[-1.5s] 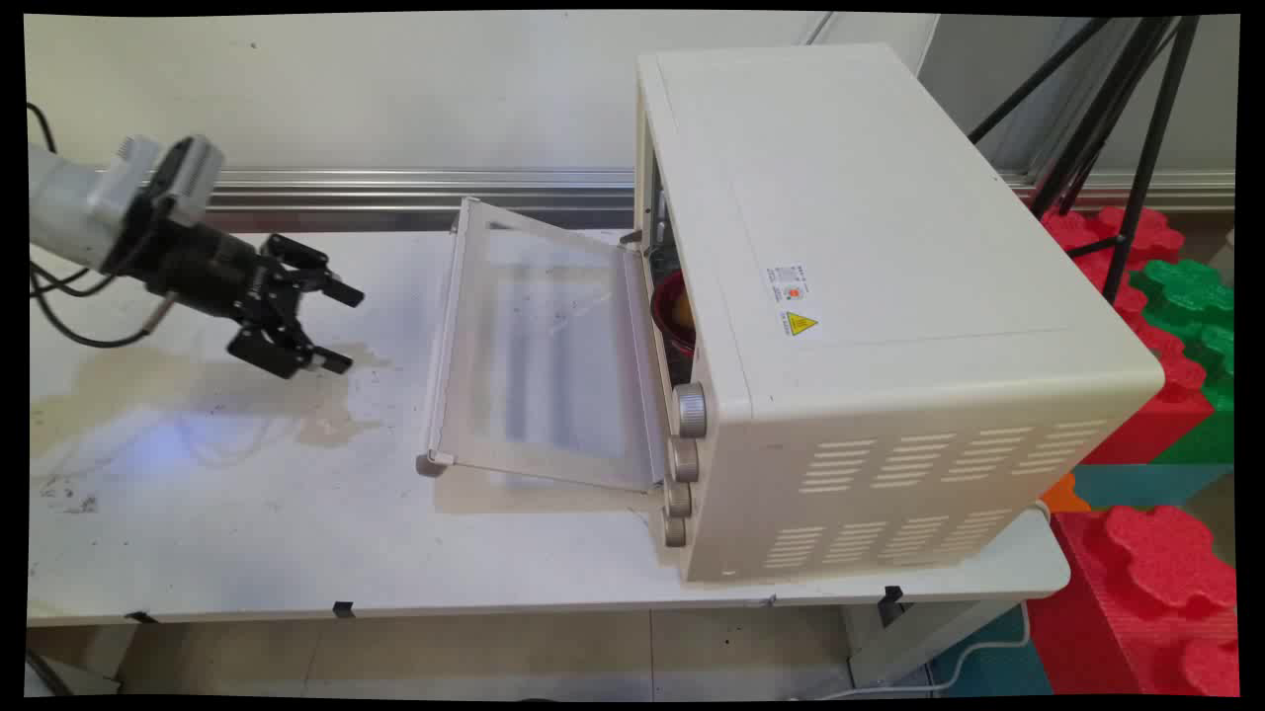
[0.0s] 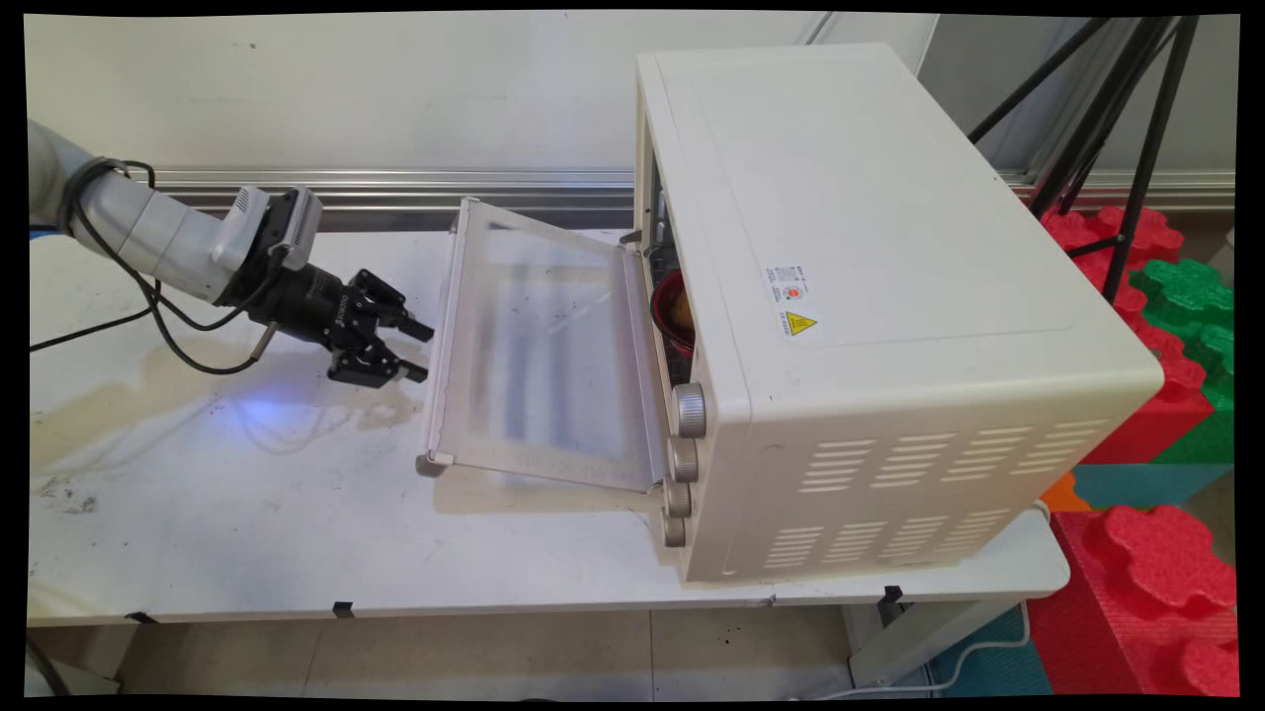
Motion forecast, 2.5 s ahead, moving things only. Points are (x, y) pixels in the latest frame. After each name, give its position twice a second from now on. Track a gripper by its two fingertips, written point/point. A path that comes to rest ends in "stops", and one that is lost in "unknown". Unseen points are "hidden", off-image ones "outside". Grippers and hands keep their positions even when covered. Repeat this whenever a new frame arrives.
glass oven door: (544, 348) (545, 345) (547, 342) (549, 335) (561, 318) (580, 301)
black robot gripper: (431, 334)/(423, 375) (440, 332)/(435, 362) (450, 331)/(447, 349) (461, 322)/(460, 331) (488, 286)/(486, 296) (529, 255)/(525, 265)

